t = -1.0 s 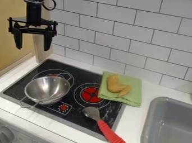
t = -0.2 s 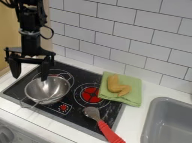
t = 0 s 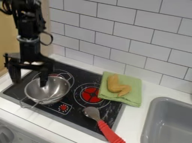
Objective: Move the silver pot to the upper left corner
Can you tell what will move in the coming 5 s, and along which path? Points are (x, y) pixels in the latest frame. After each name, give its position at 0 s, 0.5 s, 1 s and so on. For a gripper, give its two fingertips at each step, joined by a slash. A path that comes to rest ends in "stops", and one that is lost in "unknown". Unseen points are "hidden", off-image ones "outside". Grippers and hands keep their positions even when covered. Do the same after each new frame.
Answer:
silver pot: (47, 90) (47, 90) (47, 90) (49, 90) (52, 89) (51, 83) (53, 68) (59, 62) (59, 60) (58, 60) (58, 61)
black robot gripper: (16, 84)/(42, 87) (18, 91)/(43, 92) (19, 99)/(41, 99) (27, 96)/(38, 95) (33, 94)/(37, 94) (32, 88)/(36, 87) (34, 76)/(39, 73) (43, 69)/(47, 66) (44, 70)/(50, 65) (41, 75)/(52, 66) (38, 73)/(56, 66)

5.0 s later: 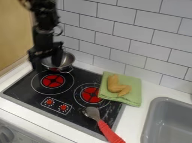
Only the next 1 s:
black robot gripper: (38, 73)/(56, 66) (48, 62)/(68, 59) (64, 60)/(90, 59)

